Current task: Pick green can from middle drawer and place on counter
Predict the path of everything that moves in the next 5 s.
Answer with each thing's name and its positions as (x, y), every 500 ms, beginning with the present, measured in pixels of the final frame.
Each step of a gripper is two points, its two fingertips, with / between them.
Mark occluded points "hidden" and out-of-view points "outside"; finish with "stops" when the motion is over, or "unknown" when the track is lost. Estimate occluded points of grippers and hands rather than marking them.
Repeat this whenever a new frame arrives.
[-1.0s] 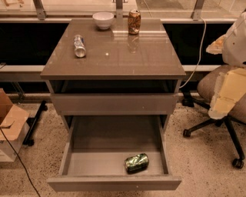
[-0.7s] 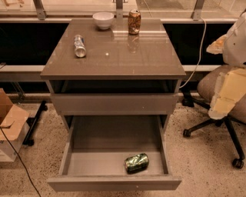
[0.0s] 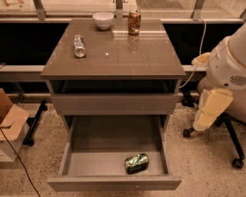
robot gripper: (193, 62)/(198, 128) (183, 70)/(187, 131) (174, 78)/(177, 134) (166, 86)/(168, 138) (158, 93)/(158, 144) (155, 105)/(155, 149) (153, 109)/(153, 150) (147, 114)/(146, 153) (142, 120)/(142, 156) (141, 129)/(140, 163) (140, 135)/(138, 167)

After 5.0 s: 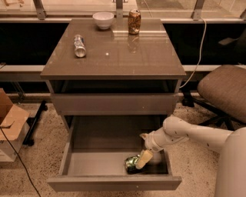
green can: (137, 163) (137, 162) (136, 158) (137, 155) (144, 145) (155, 126) (168, 94) (176, 57) (180, 44) (170, 44) (154, 43)
robot gripper: (140, 135)/(138, 167) (139, 141)/(137, 168) (135, 151)/(134, 165) (136, 148)/(135, 162) (143, 137)/(143, 153) (154, 117)/(155, 135) (165, 85)/(169, 104) (173, 46)/(177, 69) (176, 33)/(180, 57) (167, 32)/(170, 56) (151, 31)/(155, 55)

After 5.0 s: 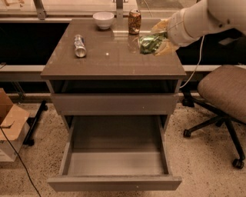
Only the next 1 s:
green can: (154, 43) (144, 48) (134, 54)
robot gripper: (151, 31)/(155, 55) (142, 37)/(147, 59) (132, 44)/(138, 64)

